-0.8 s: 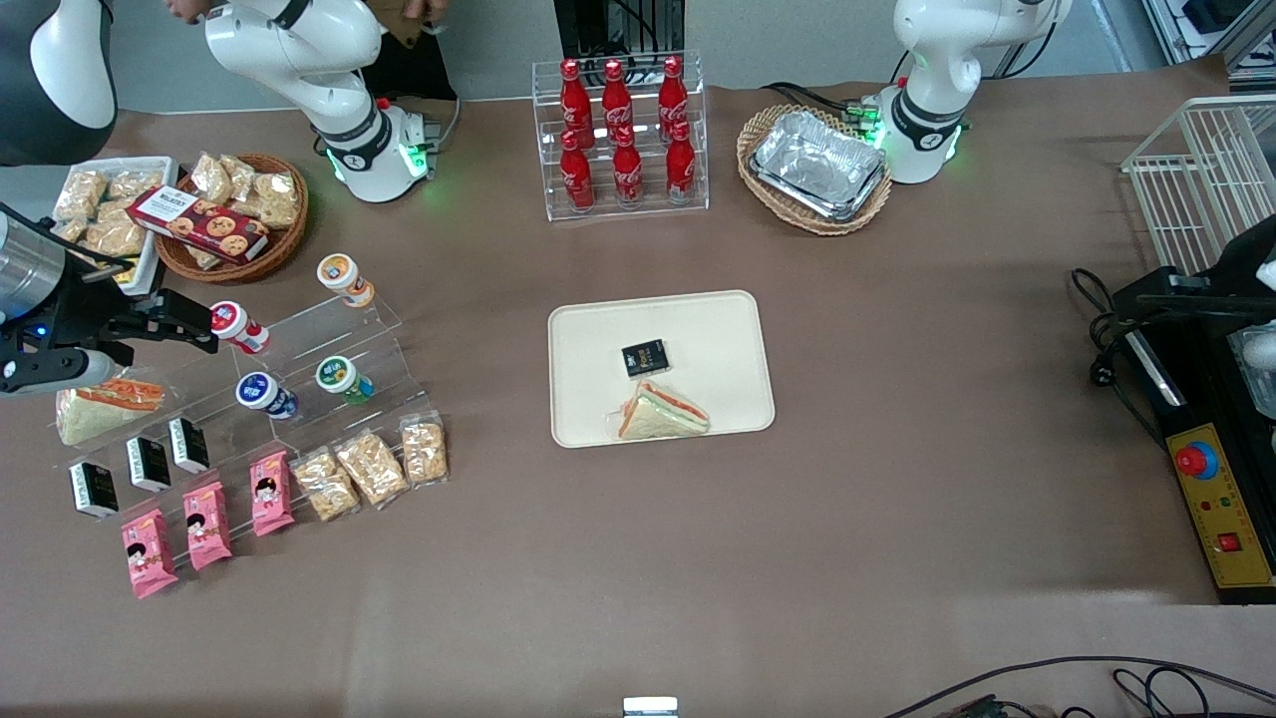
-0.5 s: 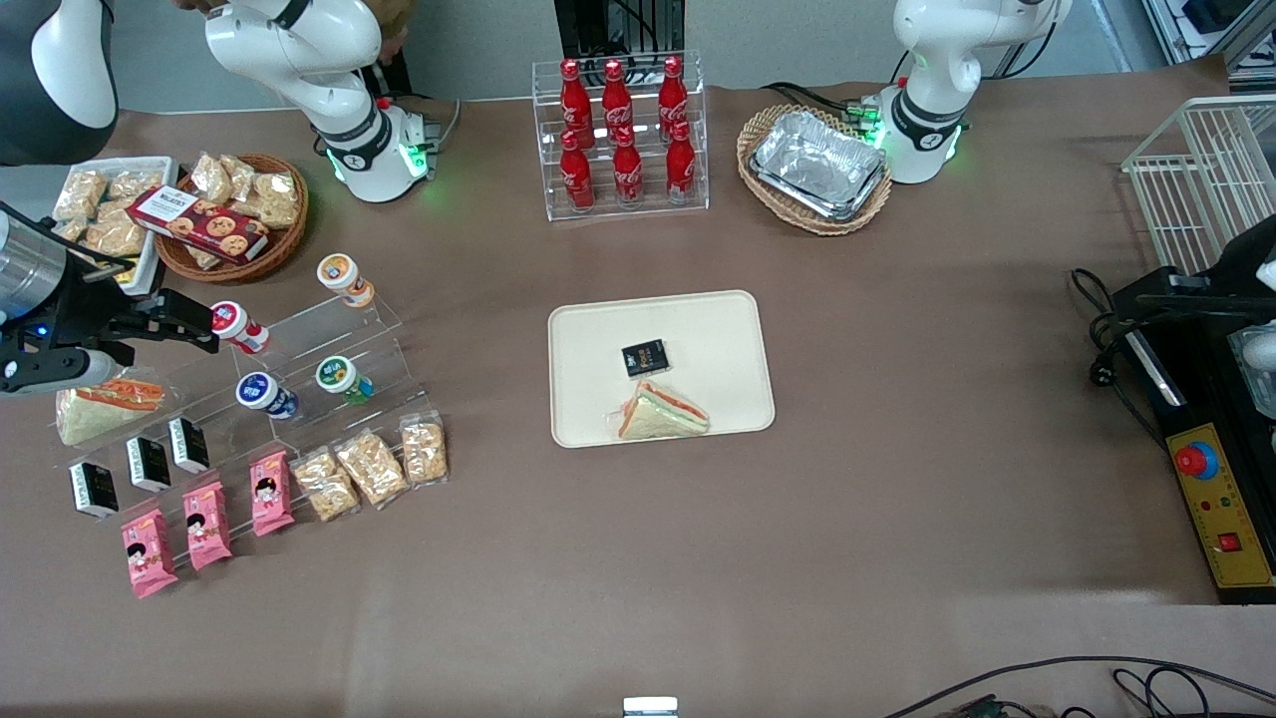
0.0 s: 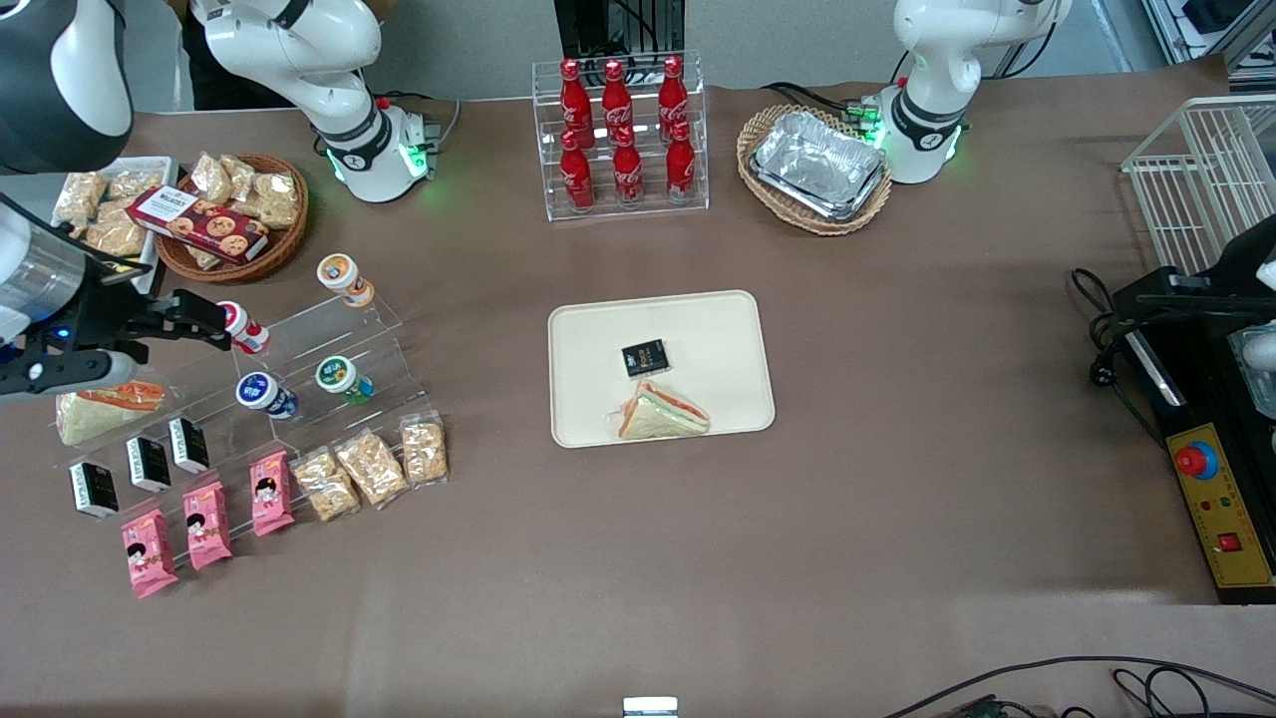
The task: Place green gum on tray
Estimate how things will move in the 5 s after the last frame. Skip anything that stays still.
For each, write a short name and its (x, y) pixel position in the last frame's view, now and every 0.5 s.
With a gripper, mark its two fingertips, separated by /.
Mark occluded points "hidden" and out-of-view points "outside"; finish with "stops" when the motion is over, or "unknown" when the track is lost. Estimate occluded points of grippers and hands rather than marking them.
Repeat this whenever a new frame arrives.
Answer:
green gum bottle: (345, 379) (345, 379) (345, 379) (345, 379) (345, 379) (345, 379) (345, 379) (325, 369) (323, 339) (359, 288) (469, 261)
gripper: (151, 356)/(227, 343) (195, 339)/(264, 327) (257, 353)/(320, 344) (291, 370)/(348, 364) (307, 382)/(361, 377) (314, 382)/(364, 378) (328, 382)/(361, 381) (313, 380)/(348, 378) (272, 335)/(313, 332) (283, 279)/(328, 277) (459, 234)/(501, 241)

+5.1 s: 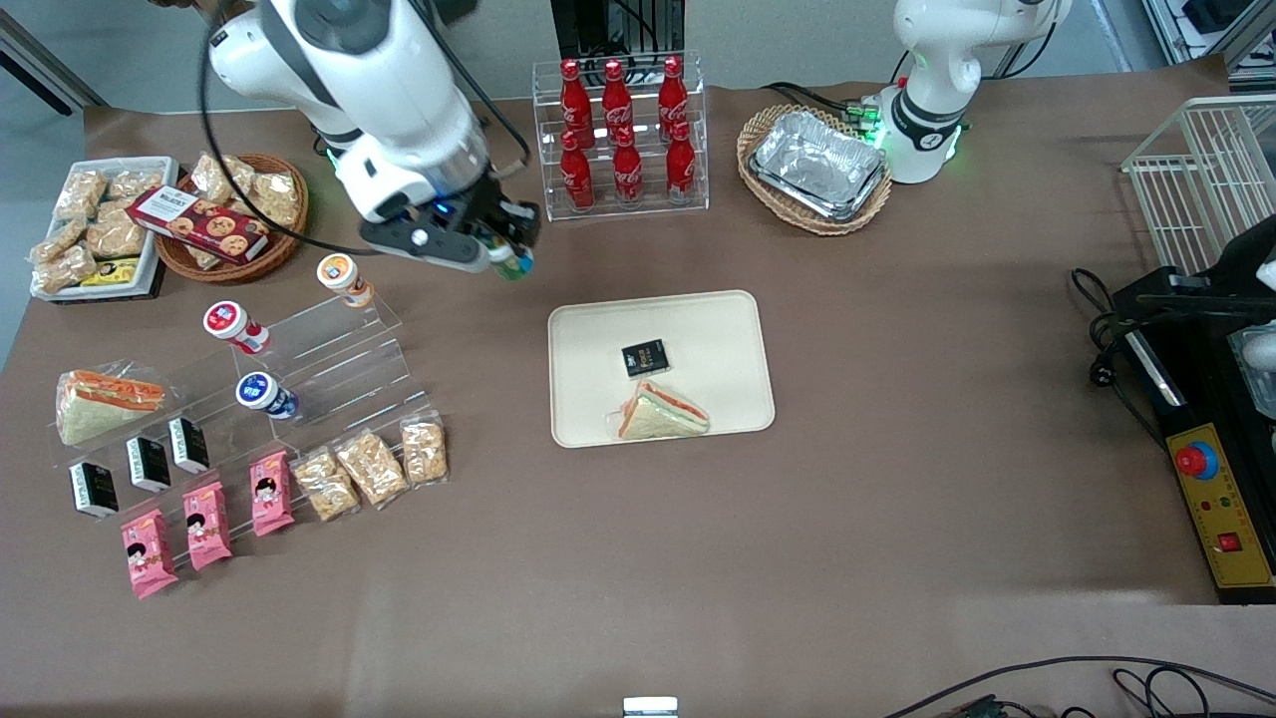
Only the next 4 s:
green gum bottle: (508, 257) (564, 316) (582, 327) stops
gripper: (483, 242)/(524, 251) (547, 308)/(580, 319) (564, 320)/(593, 331) (572, 320)/(600, 330) (561, 314)/(605, 332) (561, 314)/(606, 332) (561, 300)/(613, 317) (496, 267)/(564, 279) (311, 316)/(390, 308)

